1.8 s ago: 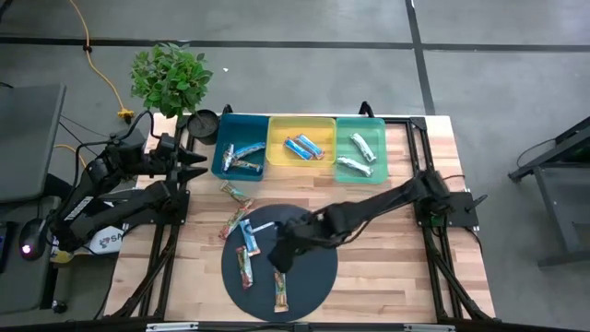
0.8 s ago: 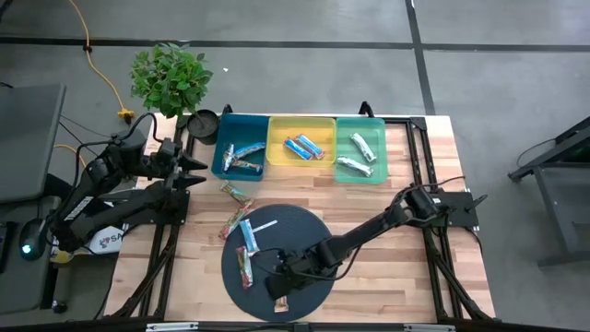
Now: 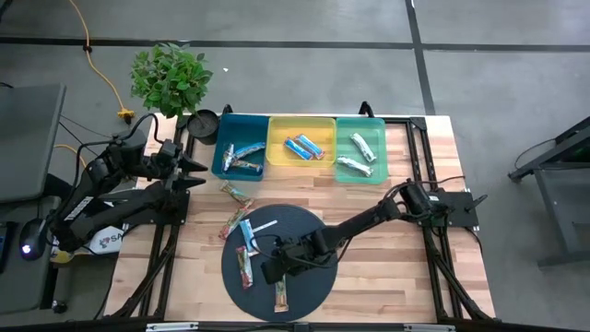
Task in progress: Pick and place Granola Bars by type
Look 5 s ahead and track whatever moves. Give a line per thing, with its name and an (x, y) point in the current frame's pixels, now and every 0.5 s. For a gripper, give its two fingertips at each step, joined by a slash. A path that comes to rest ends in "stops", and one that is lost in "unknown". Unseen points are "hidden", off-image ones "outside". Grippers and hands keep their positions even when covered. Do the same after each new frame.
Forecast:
robot's left gripper: (208, 171)/(205, 182) (207, 171)/(205, 182) (207, 171)/(205, 182) (209, 169)/(207, 180) (216, 162)/(213, 168) (236, 175)/(234, 181) (263, 230)/(264, 237) (253, 257)/(261, 264) (281, 264)/(291, 267) (279, 286)/(290, 287) (274, 281)/(285, 281)
robot's right gripper: (270, 278)/(285, 273) (267, 279)/(281, 274) (277, 237)/(290, 228) (341, 178)/(355, 169) (370, 173)/(379, 164) (385, 167)/(391, 156) (384, 173)/(388, 162) (383, 175)/(387, 165) (381, 187)/(383, 174) (382, 197)/(382, 182) (383, 202)/(381, 187)

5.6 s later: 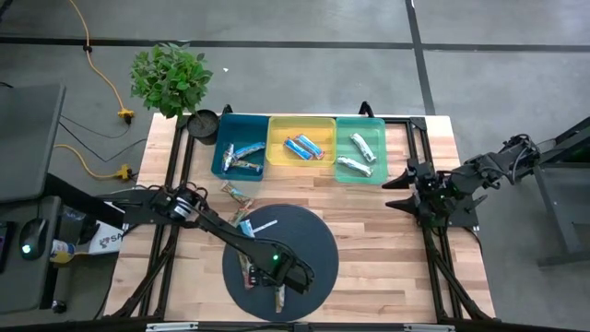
brown granola bar: (279, 289) (279, 288) (279, 288) (286, 282) (309, 246) (337, 191) (350, 161) (355, 162) (358, 168) (362, 170) (361, 173)
robot's left gripper: (278, 280)/(289, 280) (275, 279)/(285, 279) (279, 278)/(282, 279) (284, 275)/(287, 275) (305, 239)/(308, 239) (340, 165)/(342, 167) (358, 129)/(359, 130) (366, 142)/(367, 143) (363, 151)/(364, 153) (360, 152)/(363, 158) (350, 142)/(356, 147)

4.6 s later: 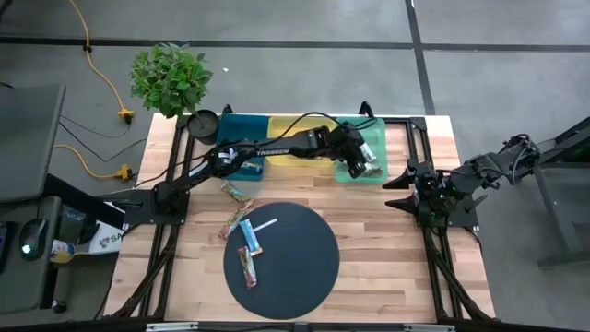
robot's left gripper: (361, 151)/(364, 157) (338, 143)/(344, 149) (292, 168)/(301, 172) (272, 228)/(281, 229) (255, 256)/(263, 256) (251, 265)/(252, 265) (247, 269)/(258, 269) (243, 269)/(257, 267) (237, 264)/(252, 263) stops
robot's right gripper: (383, 203)/(381, 188) (383, 203)/(382, 188) (383, 204)/(382, 189) (384, 207)/(382, 191) (385, 208)/(382, 192) (386, 212)/(383, 197) stops

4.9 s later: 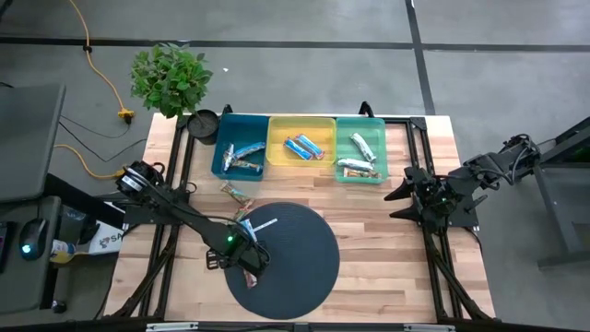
red multicoloured granola bar: (247, 267) (247, 267) (249, 268) (252, 269) (253, 270) hidden (299, 142) (300, 142) stops
robot's left gripper: (236, 262)/(250, 260) (238, 262)/(252, 260) (242, 265)/(256, 263) (244, 267)/(255, 265) (248, 267)/(254, 266) (257, 243)/(263, 242) (288, 165)/(294, 166) (299, 121)/(304, 122) (301, 136)/(305, 136) stops

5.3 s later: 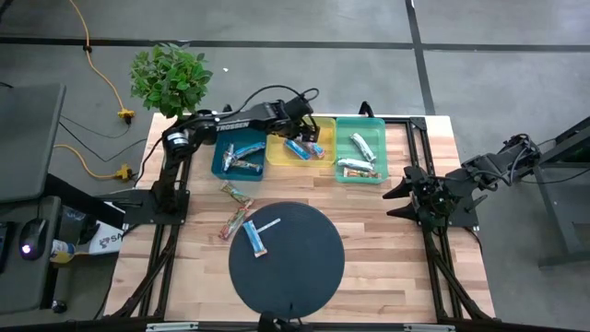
blue granola bar: (254, 238) (254, 238) (254, 238) (254, 238) (254, 238) (254, 238) (256, 237) (264, 228) (287, 196) (333, 154) (331, 117)
robot's left gripper: (297, 132)/(309, 135) (272, 125)/(284, 129) (248, 186)/(262, 187) (256, 226)/(269, 224) (245, 244)/(258, 239) (252, 243)/(265, 238) (252, 243)/(265, 239) (261, 235)/(266, 233) (288, 199)/(293, 199) (333, 161)/(335, 163) (333, 124)/(334, 126)

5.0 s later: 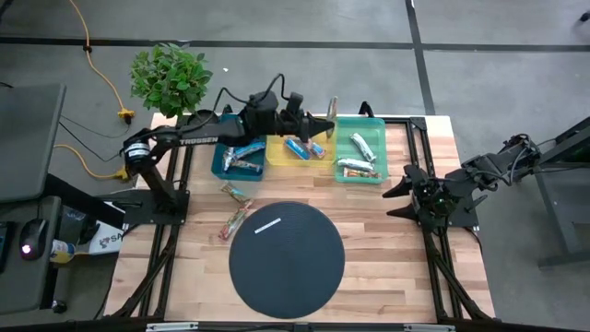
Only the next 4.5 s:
blue granola bar: (331, 117) (347, 125) (355, 130) (353, 133) (353, 136) (351, 152) stops
robot's left gripper: (333, 124)/(334, 126) (354, 128)/(357, 128) (356, 129)/(360, 129) (354, 133)/(358, 133) (353, 138)/(358, 138) (359, 144)/(368, 145) (320, 151)/(332, 156) (286, 172)/(298, 179) (241, 196)/(254, 199) (227, 216)/(239, 218)

